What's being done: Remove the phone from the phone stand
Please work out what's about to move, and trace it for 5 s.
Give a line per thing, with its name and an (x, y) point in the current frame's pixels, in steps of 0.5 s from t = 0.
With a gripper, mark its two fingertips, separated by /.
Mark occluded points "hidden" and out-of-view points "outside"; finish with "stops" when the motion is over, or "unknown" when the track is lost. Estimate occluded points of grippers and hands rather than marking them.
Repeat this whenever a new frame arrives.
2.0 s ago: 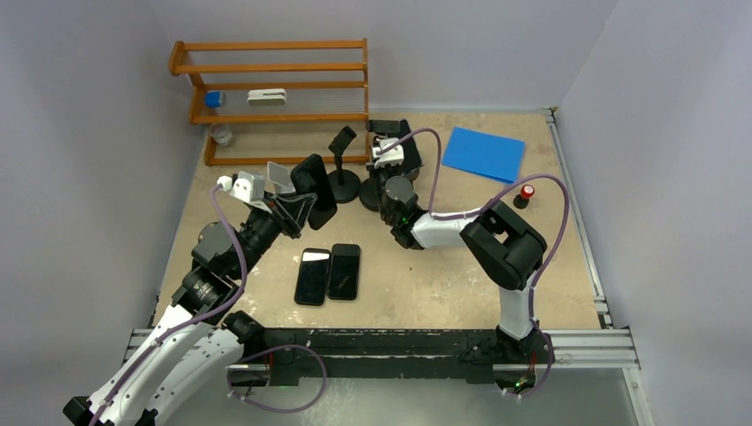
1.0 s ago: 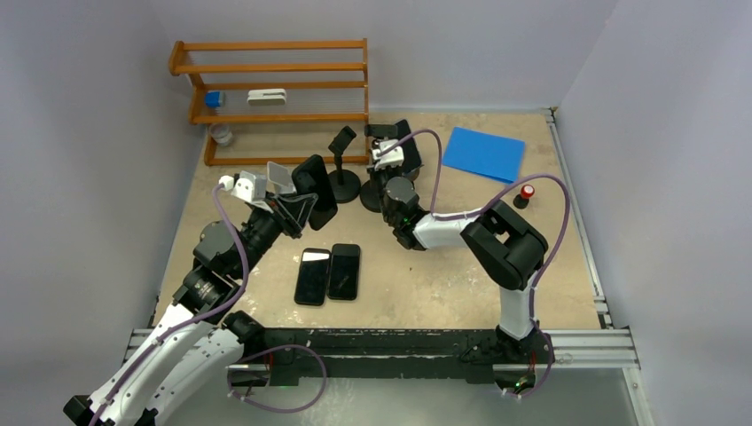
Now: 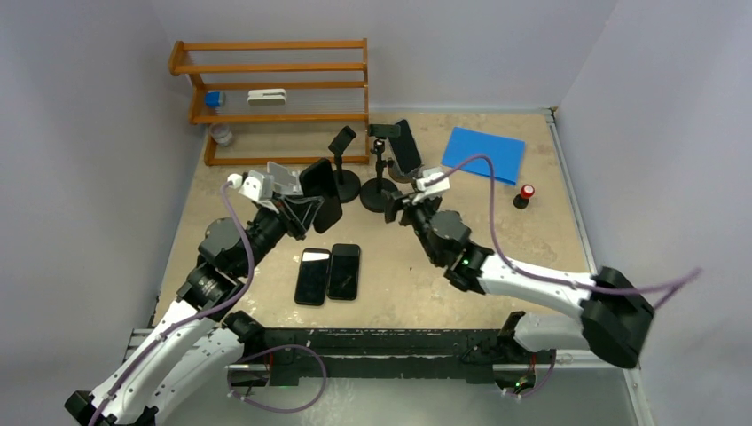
black phone: (321, 195) (352, 227) (359, 249) (363, 259) (364, 257) (369, 254) (374, 258) (374, 263) (377, 266) (380, 270) (381, 271)
robot's left gripper: (318, 195)/(322, 196) (351, 228)/(353, 233) (358, 255)/(357, 261) (360, 257)/(359, 262) (360, 255)/(360, 260) (359, 228)/(360, 261) (331, 196)/(349, 220) (327, 194)/(346, 214) stops
robot's right gripper: (384, 189)/(411, 181) (386, 249)/(397, 227) (376, 272)/(377, 247) (369, 275)/(367, 255) (363, 267)/(362, 263) (368, 262)/(368, 260) (376, 257)/(378, 257) (377, 268)/(378, 268) (376, 269)/(378, 270) (378, 272)/(379, 273) (378, 275)/(380, 277)

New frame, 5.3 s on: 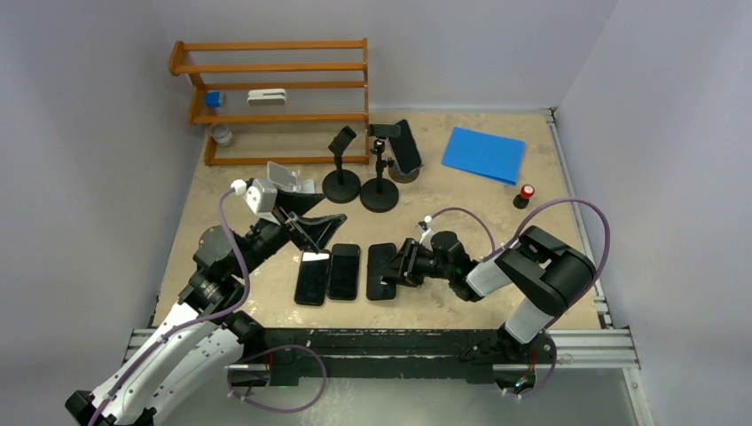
robot's right gripper: (377, 271)/(384, 276) (384, 266)/(394, 272) (385, 260)/(396, 264) (388, 260)/(398, 264) (390, 268)/(400, 271) (380, 279)/(390, 280) (378, 269)/(389, 271) (394, 222)/(406, 225) (421, 144)/(449, 149) (423, 126)/(452, 130) (410, 139)/(438, 133)

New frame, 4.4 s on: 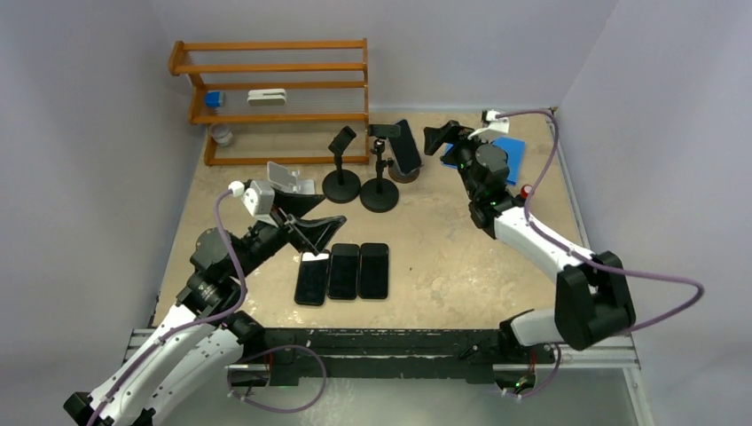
black phone with pale edge: (404, 146) (404, 146) (404, 146) (404, 146) (404, 146) (404, 146) (405, 145) (410, 149) (421, 159) (414, 194) (405, 229)
robot's right gripper: (426, 128)/(454, 133) (414, 141)/(441, 137) (400, 135)/(426, 125) (386, 133)/(411, 123) (384, 134)/(410, 125) (384, 135)/(406, 126) (386, 136)/(408, 126) (393, 137)/(417, 128) (411, 145)/(436, 138) (415, 186)/(440, 181) (410, 229)/(428, 228)

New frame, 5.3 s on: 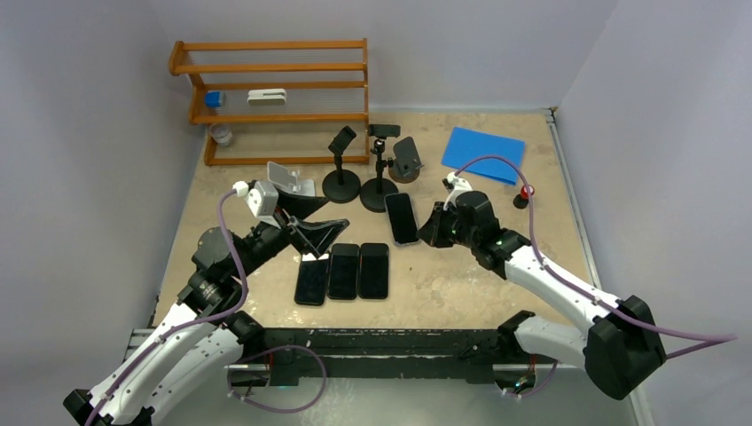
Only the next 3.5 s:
black phone with pale edge: (402, 219) (402, 219) (402, 219) (404, 221) (412, 232) (410, 248) (398, 251) (398, 251)
robot's left gripper: (330, 198)/(348, 219) (331, 198)/(349, 218) (331, 198)/(349, 218) (331, 198)/(349, 218) (331, 198)/(350, 218) (332, 198)/(350, 218) (332, 198)/(350, 218) (323, 186)/(346, 193)
robot's right gripper: (418, 232)/(419, 232) (405, 218)/(434, 219) (386, 217)/(416, 214) (384, 217)/(413, 213) (398, 229)/(422, 227) (393, 246)/(417, 246) (383, 242)/(411, 245) (391, 224)/(419, 229)

